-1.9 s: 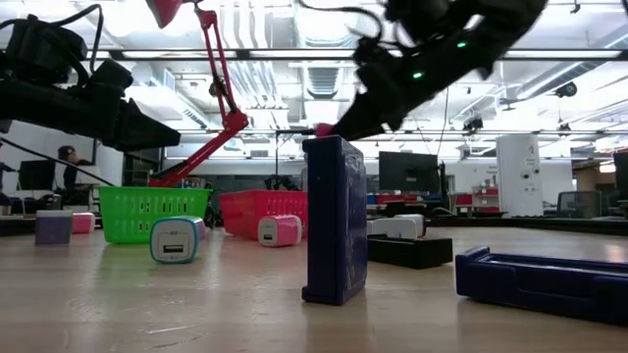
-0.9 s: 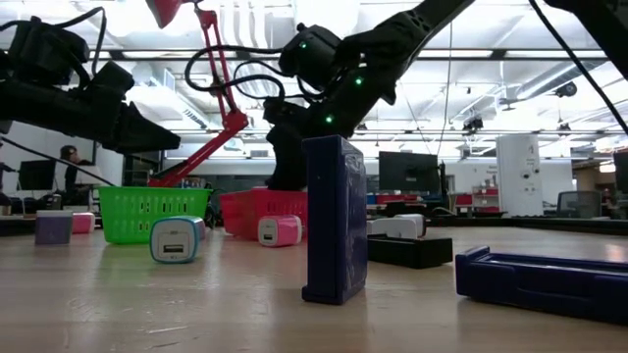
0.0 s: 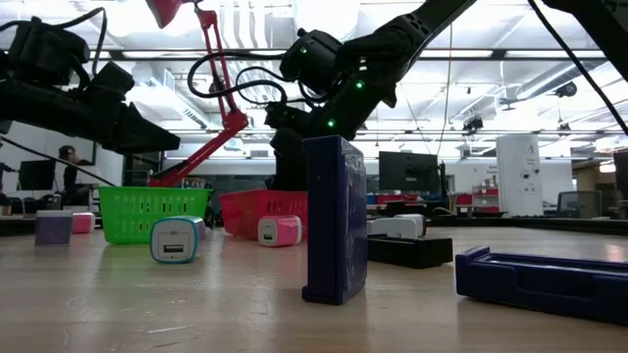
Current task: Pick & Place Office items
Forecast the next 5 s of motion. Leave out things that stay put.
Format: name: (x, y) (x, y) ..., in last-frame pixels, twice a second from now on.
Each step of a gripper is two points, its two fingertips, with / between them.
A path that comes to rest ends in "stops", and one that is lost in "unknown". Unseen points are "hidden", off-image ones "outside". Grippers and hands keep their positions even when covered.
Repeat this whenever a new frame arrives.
robot's right gripper: (267, 208)/(278, 205) (279, 138)/(287, 138) (354, 142)/(348, 139) (396, 186)/(386, 177) (407, 208)/(396, 200) (408, 213)/(397, 204) (410, 219)/(401, 211) (414, 221)/(404, 216) (419, 225)/(410, 222) (416, 223)/(408, 220) (404, 250)/(398, 246)

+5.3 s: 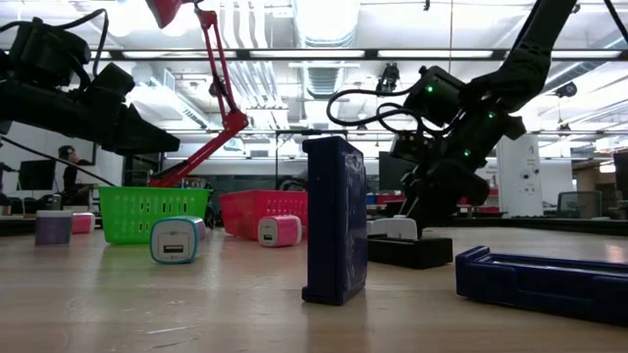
white and grey charger: (406, 226) (391, 204) (375, 182) (329, 138) (270, 172) hidden hidden hidden hidden hidden hidden
robot's right gripper: (402, 244)/(396, 241) (401, 239)/(398, 237) (374, 177)/(372, 177) (318, 144)/(319, 146) (262, 177)/(265, 178) (260, 207)/(263, 207) (261, 210)/(264, 209) (258, 205)/(261, 205) (257, 203)/(262, 204) (269, 143)/(274, 142) (324, 138)/(324, 142)

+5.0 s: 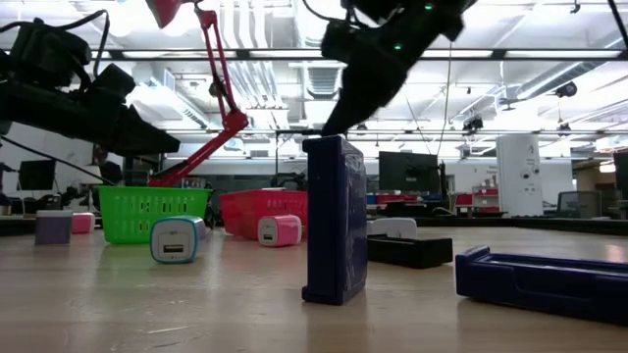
white power adapter: (394, 230) (394, 230) (394, 230) (394, 230) (394, 230) (394, 230) (394, 230) (394, 230) (381, 178) (313, 107) (289, 120)
robot's right gripper: (324, 138)/(324, 142) (378, 163)/(361, 159) (398, 177)/(369, 166) (415, 172)/(372, 156) (422, 223)/(377, 205) (423, 225)/(376, 210) (420, 249)/(374, 234) (411, 245)/(374, 233) (387, 198)/(355, 189) (300, 101)/(293, 102) (281, 108)/(281, 111)

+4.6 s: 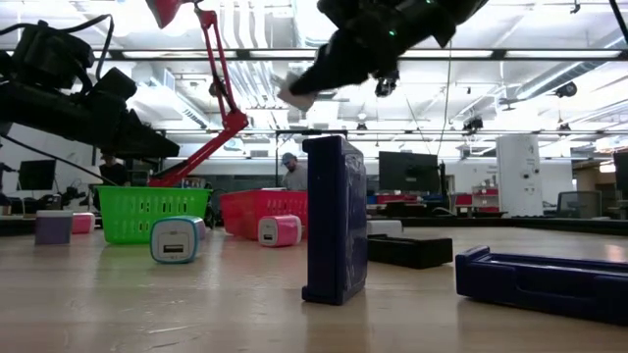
white power adapter: (296, 92) (287, 126) (281, 176) (278, 195) (279, 193) hidden hidden hidden hidden hidden hidden
robot's right gripper: (290, 89)/(286, 92) (277, 129)/(277, 130) (268, 194)/(270, 191) (267, 206)/(268, 203) (267, 208)/(268, 201) (256, 177)/(258, 172) (296, 134)/(292, 137) (378, 162)/(354, 166) (381, 196)/(357, 194) (382, 200)/(358, 197) (378, 231)/(356, 226)

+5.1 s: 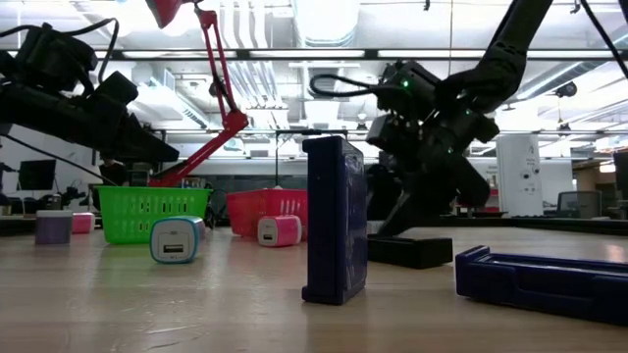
flat white charger: (383, 229) (381, 229) (377, 216) (360, 156) (321, 122) (278, 152) (262, 181) (261, 196) hidden hidden hidden
robot's right gripper: (381, 239)/(358, 233) (377, 241)/(358, 236) (371, 235)/(356, 231) (349, 154)/(341, 153) (308, 101)/(312, 110) (253, 157)/(261, 162) (242, 190)/(251, 191) (244, 197)/(253, 198) (242, 196)/(253, 198) (239, 139)/(249, 146) (270, 66)/(276, 77)

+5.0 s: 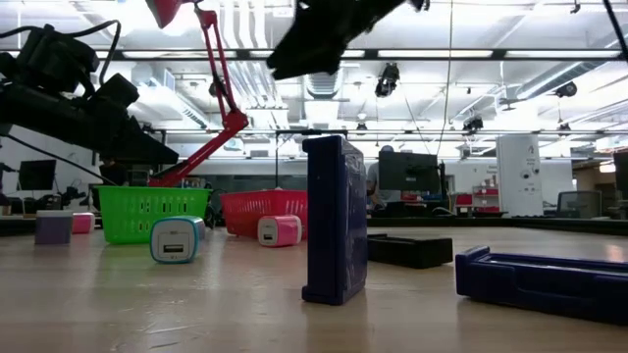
pink USB charger: (280, 230) (280, 230) (280, 230) (280, 230) (280, 230) (280, 230) (280, 230) (280, 230) (279, 225) (276, 210) (273, 196)
robot's right gripper: (270, 66)/(276, 77) (298, 76)/(305, 79) (317, 117)/(307, 107) (308, 129)/(288, 122) (318, 167)/(297, 154) (307, 190)/(287, 179) (276, 217)/(260, 205) (277, 238)/(265, 224) (280, 239)/(267, 226) (278, 236)/(269, 227) (271, 206)/(262, 199)

